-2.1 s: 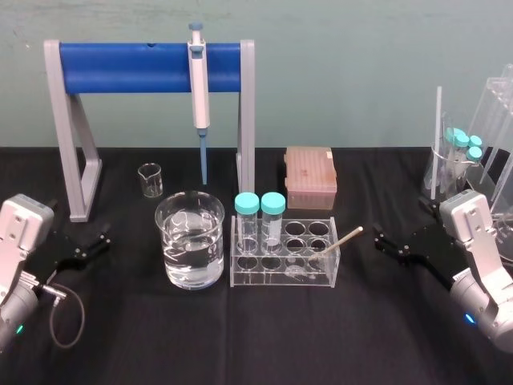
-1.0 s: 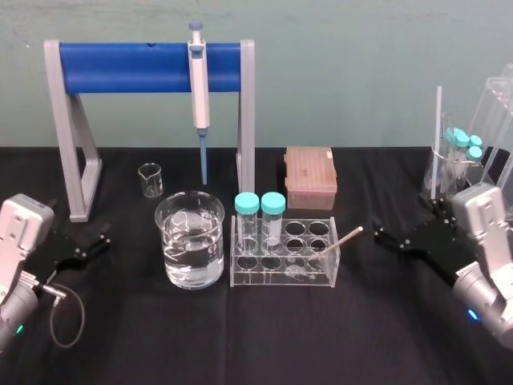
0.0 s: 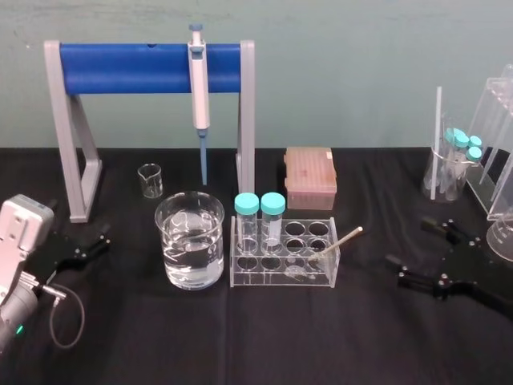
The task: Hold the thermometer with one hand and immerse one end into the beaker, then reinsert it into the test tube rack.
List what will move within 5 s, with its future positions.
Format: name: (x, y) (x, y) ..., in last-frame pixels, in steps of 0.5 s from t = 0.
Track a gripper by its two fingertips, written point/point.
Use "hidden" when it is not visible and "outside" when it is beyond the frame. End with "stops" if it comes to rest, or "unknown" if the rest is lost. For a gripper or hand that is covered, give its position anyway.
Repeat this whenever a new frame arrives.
thin wooden stick (thermometer): (334, 244) (334, 244) (334, 244) (334, 244) (334, 244) (334, 244) (337, 244) (339, 238) (341, 231) (343, 224) (351, 210)
robot's right gripper: (387, 255)/(421, 222) (337, 258)/(371, 225) (331, 244)/(372, 216) (321, 238)/(362, 212) (323, 235)/(359, 212) (332, 229)/(350, 218) (343, 226)/(346, 225) (343, 227)/(346, 225) (343, 227)/(346, 225) (347, 209)/(351, 207) (357, 187)/(361, 185)

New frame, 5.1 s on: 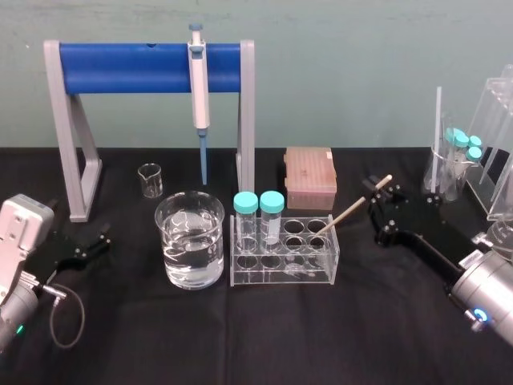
thin wooden stick (thermometer): (353, 206) (361, 166) (345, 116) (267, 68) (209, 84) (192, 120) (191, 147) (187, 159) (187, 168) (184, 180) (185, 187)
robot's right gripper: (361, 182)/(364, 180) (374, 140)/(377, 138) (366, 73)/(369, 73) (265, 13)/(268, 12) (193, 36)/(196, 34) (185, 84)/(188, 83) (175, 111)/(178, 109) (172, 122)/(175, 120) (173, 131)/(175, 129) (168, 142)/(170, 140) (168, 151)/(171, 148)

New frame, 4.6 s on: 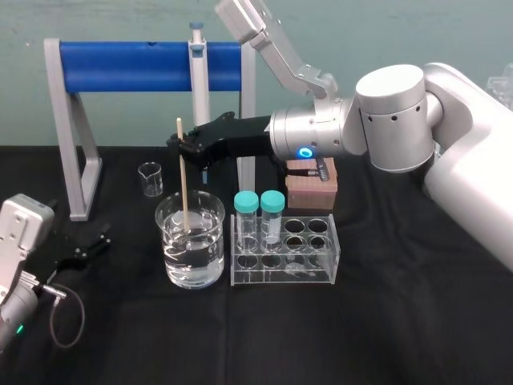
thin wooden stick (thermometer): (184, 182) (185, 188) (185, 190) stops
robot's right gripper: (167, 144)/(170, 142) (169, 151)/(171, 149) (170, 150)/(173, 148) (171, 157)/(173, 155) stops

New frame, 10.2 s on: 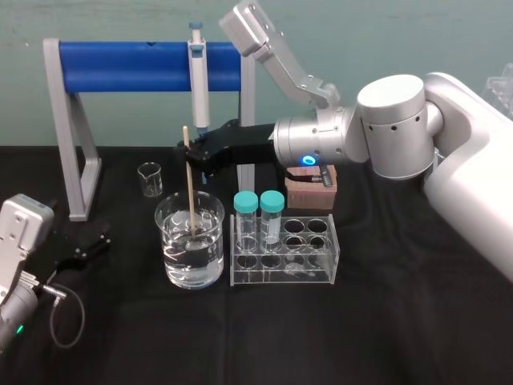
thin wooden stick (thermometer): (190, 188) (194, 166) (202, 137) (240, 120) (318, 137) (343, 167) (331, 171) (325, 180) (320, 197) (319, 203) (316, 208)
robot's right gripper: (174, 152)/(176, 150) (179, 130)/(181, 128) (188, 101)/(190, 99) (225, 76)/(228, 74) (306, 94)/(309, 93) (335, 127)/(338, 125) (325, 133)/(327, 132) (318, 143)/(321, 141) (312, 160)/(315, 158) (310, 167)/(313, 166) (306, 174)/(308, 173)

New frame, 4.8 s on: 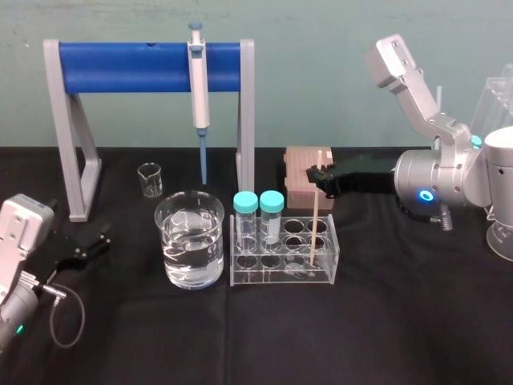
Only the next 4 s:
thin wooden stick (thermometer): (316, 208) (316, 209) (315, 217) (313, 225) stops
robot's right gripper: (307, 173)/(310, 171) (306, 174)/(309, 173) (303, 175)/(311, 171) (293, 179)/(317, 166) (287, 182)/(323, 163) (290, 157)/(329, 135) (340, 121)/(389, 101) (371, 160)/(418, 149) (365, 166)/(411, 156)

